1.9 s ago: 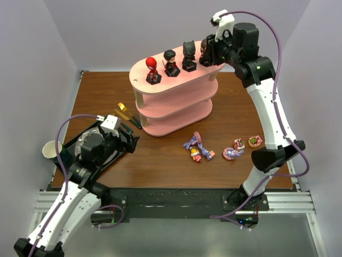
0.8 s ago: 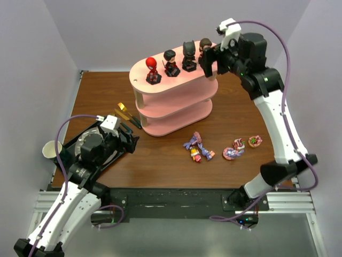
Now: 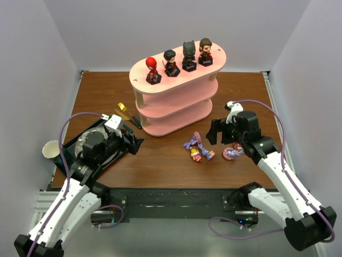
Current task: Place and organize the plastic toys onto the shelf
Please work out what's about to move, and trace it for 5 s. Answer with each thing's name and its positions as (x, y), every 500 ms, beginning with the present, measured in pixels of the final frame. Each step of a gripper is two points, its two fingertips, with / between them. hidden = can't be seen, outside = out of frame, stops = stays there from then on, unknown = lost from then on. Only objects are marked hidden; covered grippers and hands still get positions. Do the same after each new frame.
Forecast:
robot's left gripper: (127, 131)/(143, 138) (135, 137)/(149, 145) (139, 138)/(152, 146) (149, 143)/(161, 150) (158, 148)/(171, 155) (158, 148)/(171, 154) (158, 149)/(172, 155) (159, 150)/(172, 155) (159, 149)/(173, 155) (164, 149)/(176, 158) (171, 144)/(181, 162)
robot's right gripper: (207, 135)/(224, 132) (201, 148)/(217, 146) (199, 151)/(216, 149) (199, 150)/(216, 148) (197, 150)/(214, 148) (195, 151)/(210, 149) (196, 162)/(206, 161) (198, 159)/(204, 160) (194, 158)/(198, 159) (197, 159)/(198, 159) (193, 156)/(195, 156)

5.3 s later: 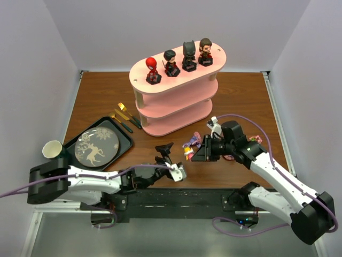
pink and yellow ice-cream toy: (189, 153) (188, 157) (187, 157) (188, 157) (188, 152) (188, 152) (188, 153) (186, 152) (186, 152) (196, 132) (206, 105)
robot's left gripper: (173, 143)/(181, 160) (179, 142)/(184, 156) (184, 147)/(187, 155) (185, 148)/(187, 156) (184, 153)/(185, 155) (183, 155)/(184, 157) (182, 156)/(183, 158) (182, 155)/(183, 157) (181, 154)/(183, 156) (166, 141)/(179, 153) (134, 124)/(152, 129)
robot's right gripper: (192, 159)/(194, 159) (192, 163)/(193, 163) (190, 163)/(192, 163) (190, 163)/(192, 163) (189, 156)/(197, 157) (194, 146)/(204, 145) (193, 143)/(202, 147) (187, 147)/(194, 151) (187, 147)/(191, 149) (196, 129)/(202, 129) (205, 101)/(211, 99)

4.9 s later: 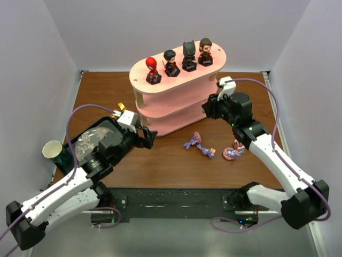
pink and yellow ice-cream toy: (206, 108) (209, 90) (205, 86) (205, 85) (206, 85) (206, 85) (210, 101) (216, 125) (216, 128) stops
robot's left gripper: (139, 125)/(156, 131) (116, 122)/(135, 125) (111, 123)/(130, 125) (111, 123)/(130, 125) (112, 123)/(131, 125) (112, 123)/(131, 125) (112, 123)/(131, 125) (112, 123)/(131, 125) (114, 123)/(133, 126) (115, 124)/(134, 128) (117, 124)/(135, 129)
robot's right gripper: (204, 105)/(210, 103) (206, 89)/(212, 86) (203, 85)/(208, 82) (203, 85)/(209, 82) (204, 83)/(209, 80) (203, 83)/(210, 79) (202, 84)/(210, 79) (203, 85)/(211, 81) (216, 114)/(226, 114) (221, 130)/(228, 135) (221, 130)/(225, 135)

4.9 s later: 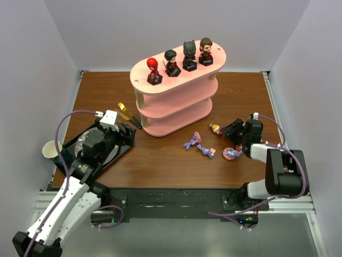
pink and yellow ice-cream toy: (216, 129) (215, 129) (214, 130) (209, 128) (198, 142) (194, 148) (194, 148) (194, 148) (188, 145) (185, 144) (186, 144)
robot's left gripper: (117, 124)/(135, 129) (118, 124)/(136, 129) (122, 124)/(140, 130) (147, 132)/(160, 146) (170, 137)/(180, 156) (179, 139)/(187, 155) (188, 145)/(192, 153) (191, 144)/(194, 150) (182, 142)/(186, 148) (184, 144)/(187, 150) (185, 146)/(188, 151)
robot's right gripper: (221, 129)/(226, 134) (218, 127)/(223, 132) (220, 127)/(220, 128) (218, 124)/(219, 124) (200, 141)/(201, 141) (201, 144)/(202, 145) (200, 144)/(201, 145) (199, 144)/(202, 145) (195, 139)/(201, 136) (190, 141)/(193, 132) (188, 145)/(191, 136)

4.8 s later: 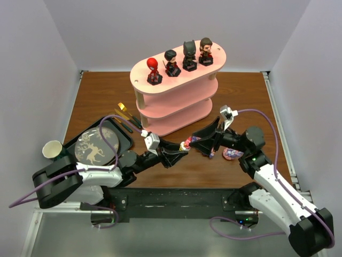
pink and yellow ice-cream toy: (185, 145) (186, 144) (185, 142) (185, 141) (186, 134) (196, 115) (206, 93) (208, 83) (207, 82) stops
robot's left gripper: (185, 146)/(188, 151) (185, 145)/(188, 151) (185, 144)/(188, 149) (185, 144)/(188, 149) (183, 140)/(189, 150) (153, 127)/(167, 133) (115, 121)/(133, 123) stops
robot's right gripper: (189, 144)/(192, 134) (186, 147)/(189, 138) (182, 149)/(185, 142) (183, 146)/(185, 141) (183, 141)/(187, 136) (190, 118)/(196, 113) (205, 93)/(212, 89) (201, 86)/(208, 82) stops

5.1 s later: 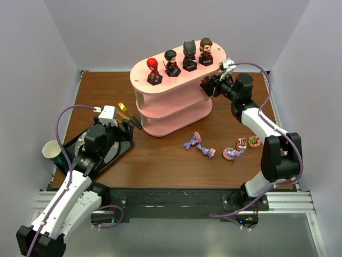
pink cake-slice toy: (242, 143) (242, 143) (242, 143) (242, 143) (242, 143) (242, 143) (242, 143) (242, 143) (242, 144) (237, 136) (197, 137)
robot's left gripper: (115, 123)/(133, 125) (115, 123)/(133, 125) (115, 123)/(133, 125) (116, 123)/(133, 125) (116, 123)/(133, 125) (115, 122)/(133, 125) (117, 123)/(135, 128) (119, 124)/(137, 129) (121, 124)/(139, 130) (132, 128)/(147, 137) (151, 139)/(160, 153)
robot's right gripper: (201, 84)/(207, 81) (201, 84)/(207, 81) (201, 84)/(207, 81) (200, 85)/(208, 81) (199, 86)/(209, 81) (208, 97)/(221, 93) (230, 124)/(244, 127) (239, 142)/(250, 146) (241, 139)/(248, 143) (240, 135)/(243, 135) (201, 132)/(204, 130)

